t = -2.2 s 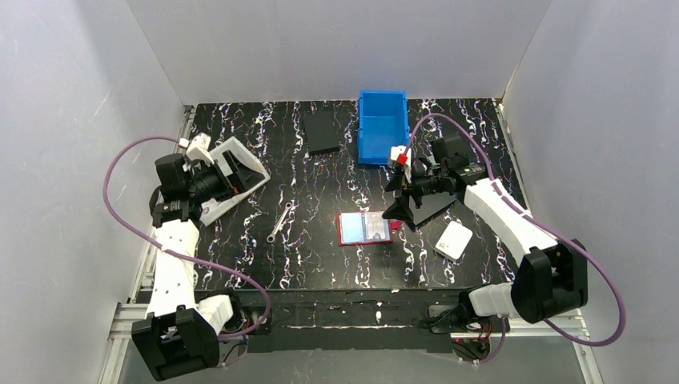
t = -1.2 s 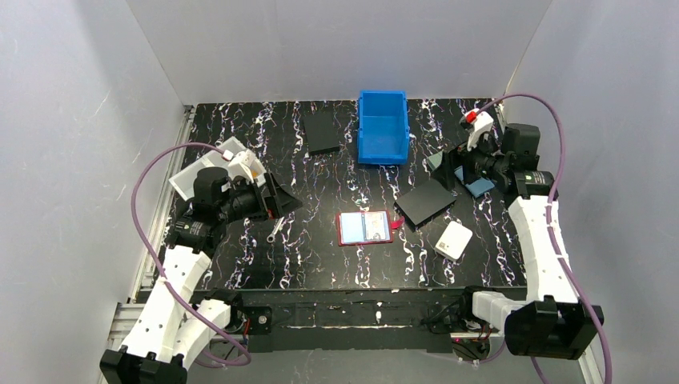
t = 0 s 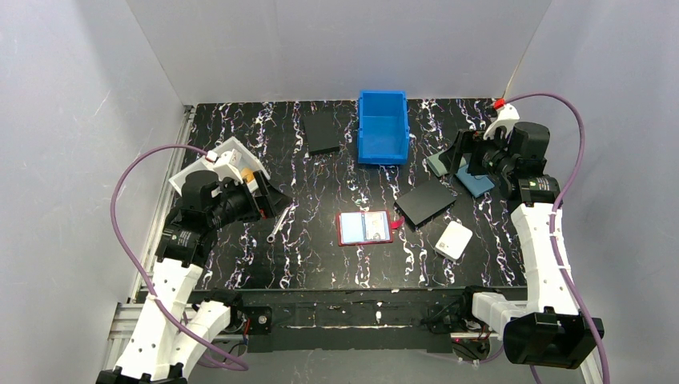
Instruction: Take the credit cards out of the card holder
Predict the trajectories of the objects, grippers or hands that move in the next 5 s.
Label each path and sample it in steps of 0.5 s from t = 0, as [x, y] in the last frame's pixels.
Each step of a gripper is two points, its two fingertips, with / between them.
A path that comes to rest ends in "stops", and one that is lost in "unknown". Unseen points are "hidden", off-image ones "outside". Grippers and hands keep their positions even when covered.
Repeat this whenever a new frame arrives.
pale credit card: [375, 226] [375, 226] [375, 226] [375, 226] [375, 226] [375, 226] [374, 226] [372, 226] [371, 226] [369, 226] [361, 226]
robot's left gripper: [267, 202]/[292, 198] [276, 203]/[298, 198] [296, 216]/[311, 205] [316, 234]/[336, 226] [336, 235]/[354, 231] [351, 229]/[362, 226] [358, 227]/[368, 224] [362, 228]/[367, 225] [364, 227]/[365, 227] [361, 228]/[362, 228] [349, 229]/[350, 228]
robot's right gripper: [441, 155]/[469, 153] [438, 156]/[464, 153] [426, 173]/[447, 163] [392, 210]/[403, 194] [378, 221]/[389, 220] [379, 223]/[385, 224] [378, 225]/[383, 226] [377, 225]/[379, 226] stops

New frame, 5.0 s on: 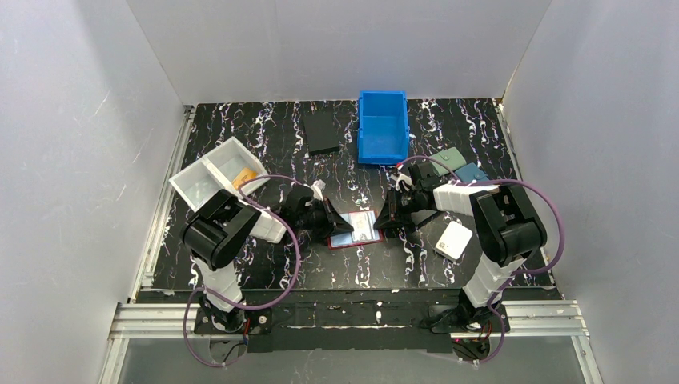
pale credit card: [361, 226] [350, 227] [336, 224] [333, 221] [333, 217] [332, 216] [328, 218] [303, 208] [232, 193] [210, 195] [209, 195]
robot's left gripper: [351, 228]/[352, 228] [344, 231]/[345, 230] [328, 227]/[328, 227] [326, 222]/[326, 222] [325, 219]/[326, 220] [322, 218]/[329, 220] [330, 221]/[331, 221] [294, 209]/[295, 208] [214, 193]/[214, 192] [197, 191]/[197, 189] [201, 185]/[201, 184]
robot's right gripper: [376, 226]/[377, 226] [376, 226]/[377, 226] [370, 227]/[378, 226] [346, 218]/[350, 208] [338, 213]/[337, 206] [334, 210]/[334, 210] [331, 212]/[331, 212] [354, 194]/[360, 183] [371, 194]/[378, 182] stops

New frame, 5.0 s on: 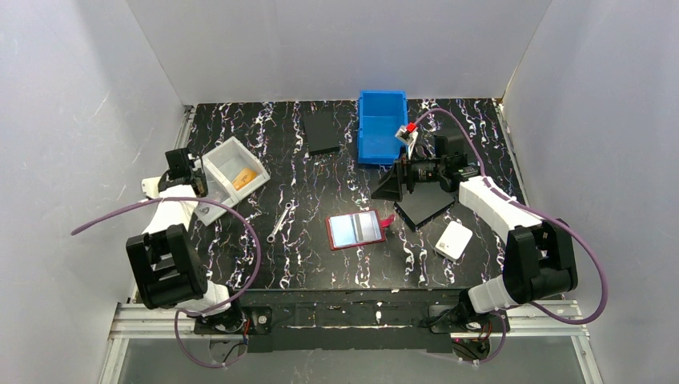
robot's left gripper: [199, 184]/[199, 183] [201, 197]/[196, 174] [230, 193]/[240, 169] [262, 203]/[276, 188] [267, 205]/[288, 198] [270, 198]/[289, 193] [268, 199]/[284, 195] [285, 207]/[297, 206] [307, 227]/[325, 227] [318, 238]/[340, 235] [325, 235]/[344, 233]
robot's right gripper: [371, 194]/[378, 182] [371, 194]/[377, 182] [383, 201]/[390, 185] [424, 179]/[443, 165] [444, 163]/[470, 157] [450, 158]/[478, 156] [447, 161]/[474, 160] [439, 168]/[463, 164] [400, 211]/[414, 193] [379, 221]/[388, 215] [368, 227]/[375, 226]

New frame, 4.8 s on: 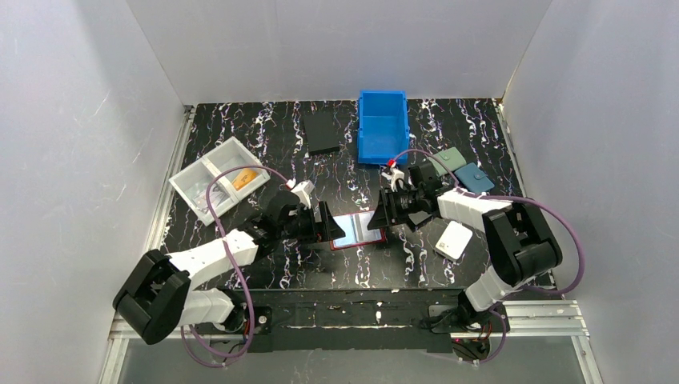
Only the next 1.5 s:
robot's left gripper: [325, 236]/[344, 233] [308, 228]/[332, 227] [261, 199]/[287, 192] [253, 198]/[280, 194]
robot's right gripper: [368, 226]/[374, 225] [383, 198]/[397, 187] [441, 158]/[466, 154] [450, 135]/[478, 134]

